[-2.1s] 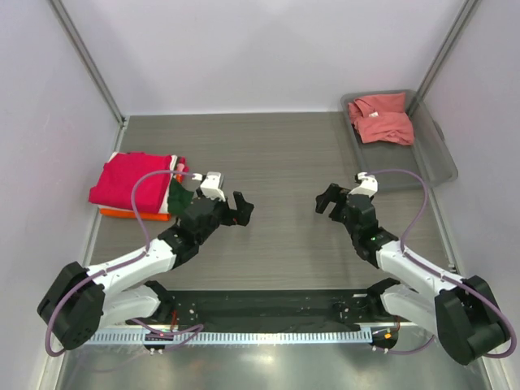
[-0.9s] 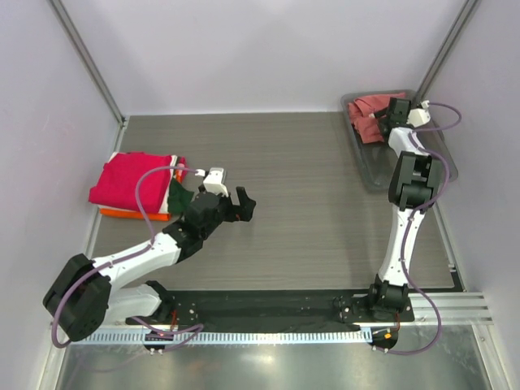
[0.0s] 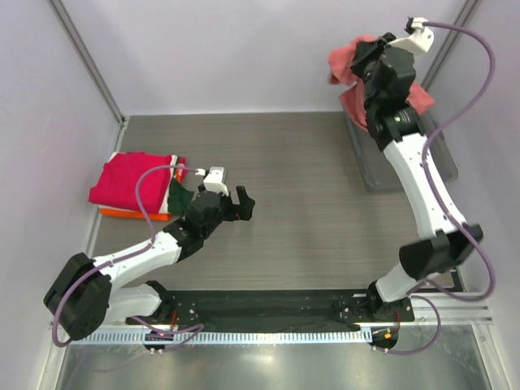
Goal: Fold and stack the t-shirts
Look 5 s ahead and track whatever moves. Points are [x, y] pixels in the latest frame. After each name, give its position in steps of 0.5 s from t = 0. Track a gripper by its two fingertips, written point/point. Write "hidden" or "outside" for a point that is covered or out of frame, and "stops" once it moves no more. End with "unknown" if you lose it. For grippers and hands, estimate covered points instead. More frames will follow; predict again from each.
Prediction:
salmon pink t-shirt: [375, 85] [307, 148] [304, 193] [303, 206] [303, 206] [294, 204] [228, 194] [231, 210] [205, 211] [199, 211] [214, 201]
robot's left gripper: [228, 198]/[253, 200] [210, 192]/[236, 191] [224, 199]/[249, 203] [258, 208]/[280, 216] [282, 210]/[292, 211] [260, 197]/[260, 197] [240, 145]/[241, 145] [212, 187]/[212, 187] [165, 183]/[165, 183] [151, 181]/[151, 181] [164, 178]/[164, 178]
robot's right gripper: [363, 45]/[364, 46] [308, 90]/[308, 91] [295, 177]/[311, 183] [316, 207]/[331, 212] [343, 197]/[357, 203] [338, 206]/[352, 211] [335, 204]/[348, 209] [317, 211]/[330, 213] [282, 213]/[293, 213] [255, 206]/[264, 206] [292, 177]/[292, 177]

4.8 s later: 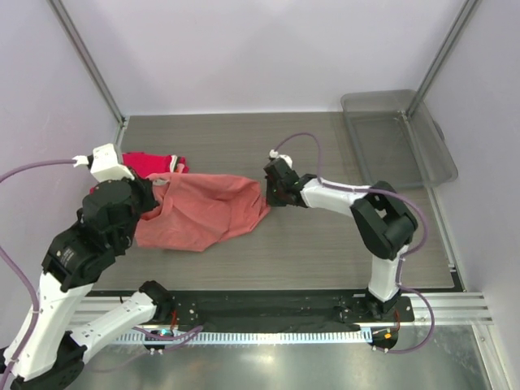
salmon pink t-shirt: [200, 210] [244, 182] [266, 193] [266, 187] [262, 176] [262, 176] [262, 175] [262, 175] [262, 175] [265, 176] [264, 179]
robot's left gripper: [152, 179]/[152, 179] [154, 156]/[154, 156] [122, 160]/[122, 159] [171, 170]/[171, 170] [177, 133]/[196, 114] [165, 171]/[183, 149] [170, 225]/[190, 206] [178, 239]/[192, 226] [186, 233]/[192, 229] [211, 230]/[211, 230] [194, 210]/[210, 195]
robot's right gripper: [270, 201]/[270, 201] [350, 145]/[350, 145] [397, 153]/[398, 153] [377, 122]/[377, 122] [337, 87]/[361, 100] [345, 144]/[369, 158] [344, 205]/[359, 216] [337, 197]/[348, 205] [334, 199]/[344, 206] stops

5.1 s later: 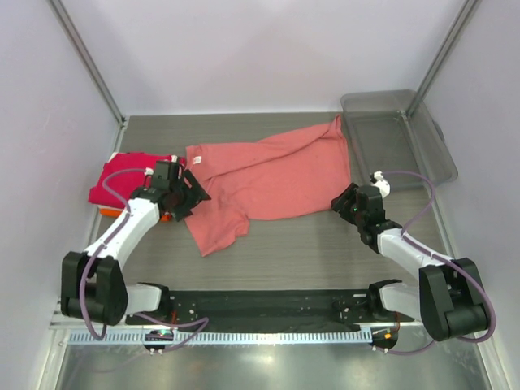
salmon pink t-shirt: [264, 180] [264, 180] [264, 180] [264, 180] [264, 179] [264, 179] [264, 179] [265, 178] [268, 173] [276, 166] [274, 165]
robot's left gripper: [193, 212]/[209, 197] [194, 238]/[209, 228] [190, 237]/[206, 227] [192, 237]/[205, 227] [202, 243]/[215, 235] [214, 253]/[224, 249] [223, 247]/[227, 245] [218, 236]/[219, 235] [183, 209]/[183, 209] [182, 157]/[182, 157] [184, 139]/[184, 139]
robot's right gripper: [333, 201]/[345, 209] [298, 209]/[307, 212] [249, 224]/[259, 225] [248, 230]/[248, 230] [260, 223]/[261, 223] [262, 212]/[262, 212] [261, 213]/[262, 213] [287, 207]/[299, 210] [333, 199]/[350, 208] [336, 202]/[354, 212] [339, 204]/[339, 204]

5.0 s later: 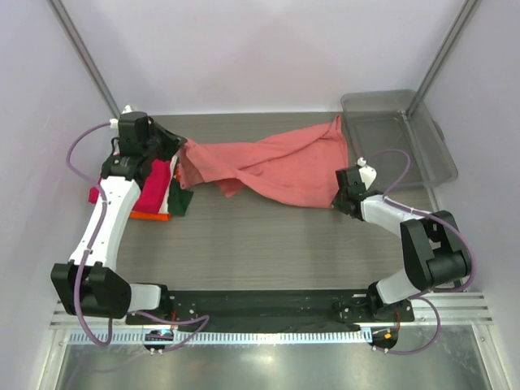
salmon pink t-shirt: [274, 165] [274, 173] [269, 176] [269, 176] [269, 176] [267, 174] [254, 159] [244, 158] [258, 223] [242, 139] [237, 83]
robot's left gripper: [184, 139]/[185, 139] [176, 153]/[176, 153] [182, 160]/[182, 160] [183, 161]/[183, 161] [183, 161]/[183, 160] [183, 161]/[183, 161] [165, 119]/[165, 119] [95, 122]/[95, 122] [115, 64]/[115, 64] [160, 25]/[161, 25] [151, 22]/[151, 22]
robot's right gripper: [338, 204]/[340, 205] [344, 199]/[344, 199] [321, 196]/[335, 203] [327, 205]/[336, 209] [323, 200]/[331, 203] [330, 200]/[330, 200] [344, 135]/[344, 135] [431, 122]/[431, 122] [440, 123]/[440, 123] [356, 84]/[356, 84] [363, 82]/[363, 82]

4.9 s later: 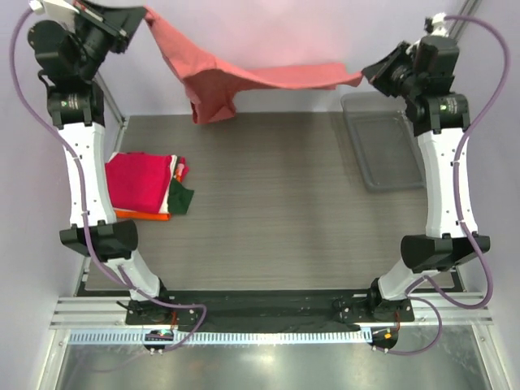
salmon pink t-shirt: [232, 75] [280, 142] [269, 182] [267, 189] [264, 187] [264, 184] [264, 183] [265, 182] [265, 182] [266, 182] [270, 181]
robot's left gripper: [144, 8]/[144, 8] [186, 137]/[186, 137] [179, 201]/[179, 201] [183, 215]/[183, 215] [181, 194]/[182, 194] [183, 175]/[183, 175] [192, 165]/[192, 165] [196, 164]/[209, 152] [185, 185]/[207, 171] [176, 218]/[195, 202] [178, 228]/[194, 214]
robot's right gripper: [365, 72]/[365, 72] [376, 150]/[376, 150] [370, 200]/[370, 200] [368, 220]/[368, 220] [364, 215]/[364, 215] [366, 200]/[366, 200] [362, 197]/[362, 197] [359, 191]/[369, 203] [357, 218]/[365, 229] [361, 231]/[362, 232] [369, 227]/[369, 227]

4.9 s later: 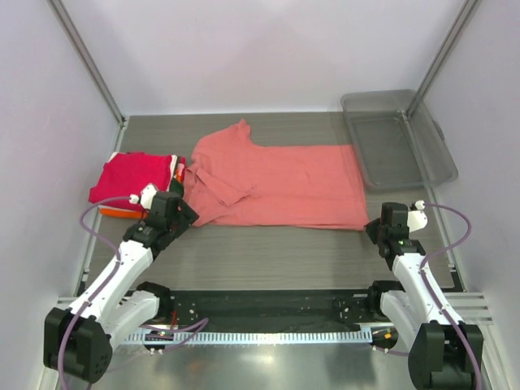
salmon pink t-shirt: [270, 181] [270, 181] [268, 184] [267, 188] [266, 188] [266, 186] [265, 175] [266, 191] [265, 195] [263, 198] [262, 210]
robot's left gripper: [178, 228]/[194, 213] [181, 223]/[188, 216] [174, 210]/[174, 210] [170, 220]/[170, 219] [169, 221]/[170, 221] [171, 226]/[172, 225] [163, 191]/[163, 191] [168, 238]/[169, 238] [166, 194]/[167, 194] [166, 249]/[166, 248] [156, 245]/[172, 222]
robot's right gripper: [369, 226]/[369, 227] [369, 228]/[369, 228] [373, 222]/[373, 223] [363, 224]/[371, 236] [354, 233]/[361, 241] [361, 233]/[361, 233] [374, 195]/[374, 195] [369, 232]/[369, 232] [372, 202]/[372, 202] [370, 241]/[371, 242] [369, 225]/[378, 237]

